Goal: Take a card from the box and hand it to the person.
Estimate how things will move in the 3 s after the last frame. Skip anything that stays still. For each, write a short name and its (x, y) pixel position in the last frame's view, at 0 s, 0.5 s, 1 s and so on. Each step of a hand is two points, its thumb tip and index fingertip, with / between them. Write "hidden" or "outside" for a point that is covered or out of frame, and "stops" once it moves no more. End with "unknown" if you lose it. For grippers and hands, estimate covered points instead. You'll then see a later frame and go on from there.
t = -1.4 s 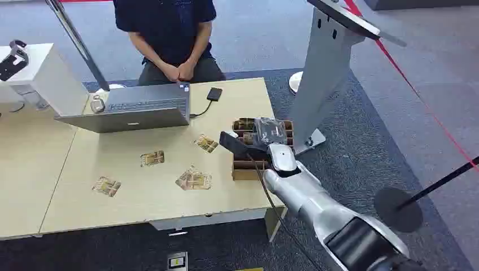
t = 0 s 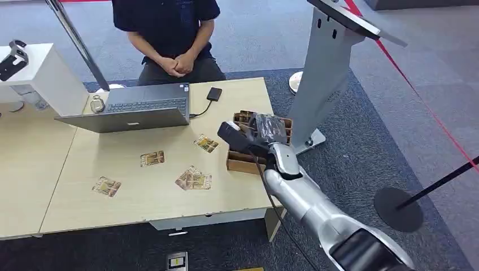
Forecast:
five-fingered robot hand: (247, 127)/(251, 117) (245, 113)/(245, 102) (244, 99)/(239, 88) (235, 106)/(229, 96) (216, 139)/(218, 121) (209, 159)/(216, 121) (207, 137)/(215, 103)
human hand on the right: (174, 62)/(174, 70) (174, 63)/(175, 72) (174, 65)/(175, 73) (178, 71)/(179, 79) (173, 63)/(174, 72) (176, 66)/(177, 75) (177, 67)/(177, 76)

